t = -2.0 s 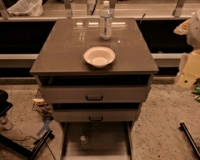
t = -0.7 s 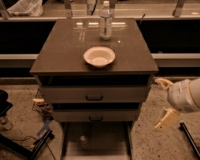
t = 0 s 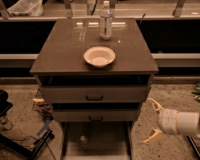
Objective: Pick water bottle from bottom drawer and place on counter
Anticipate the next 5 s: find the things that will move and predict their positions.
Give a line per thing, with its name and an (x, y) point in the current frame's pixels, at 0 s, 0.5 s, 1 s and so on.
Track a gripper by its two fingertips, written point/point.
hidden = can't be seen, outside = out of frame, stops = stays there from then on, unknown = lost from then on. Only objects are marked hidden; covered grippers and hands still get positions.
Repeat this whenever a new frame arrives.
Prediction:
robot gripper: (149, 99)/(142, 142) (147, 99)/(142, 144) (140, 104)/(135, 146) (130, 110)/(125, 149) (120, 119)/(116, 156) (112, 126)/(110, 159) (110, 128)/(109, 159) (107, 126)/(104, 158) (103, 124)/(100, 154) (100, 123)/(97, 152) (96, 124)/(94, 152)

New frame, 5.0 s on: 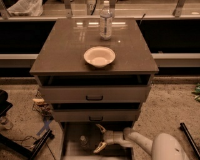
clear unlabeled water bottle: (84, 142) (84, 142) (84, 142) (84, 142) (84, 143) (84, 143) (83, 144) (84, 142) (86, 135) (86, 131) (85, 129)
robot gripper: (96, 124)/(94, 152) (92, 127)/(91, 155) (88, 130)/(86, 154) (84, 132)/(82, 152) (81, 136)/(79, 148) (81, 136)/(79, 147) (80, 138)/(78, 148) (80, 135)/(78, 146) (83, 128)/(80, 138) (85, 122)/(80, 133) (83, 118)/(77, 130)

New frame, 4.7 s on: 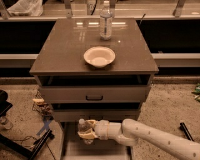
clear unlabeled water bottle: (85, 132) (86, 127) (87, 125) (88, 120) (85, 108) (76, 86) (67, 60) (61, 41) (59, 34) (56, 30) (54, 29)
robot gripper: (83, 122)/(78, 133) (84, 117)/(77, 129) (86, 114)/(78, 126) (87, 109)/(79, 120) (84, 97)/(76, 106) (76, 75)/(65, 83) (67, 49)/(53, 56) (62, 30)/(48, 37) (60, 24)/(46, 30) (58, 20)/(44, 25) (55, 20)/(43, 25)

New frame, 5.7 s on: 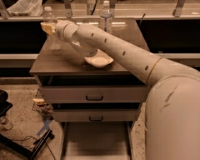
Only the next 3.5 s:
robot gripper: (52, 20)/(41, 24) (51, 21)/(39, 25) (50, 22)/(39, 27) (50, 23)/(39, 28) (50, 23)/(39, 28) (50, 23)/(39, 28) (52, 23)/(40, 29) (54, 23)/(40, 29)

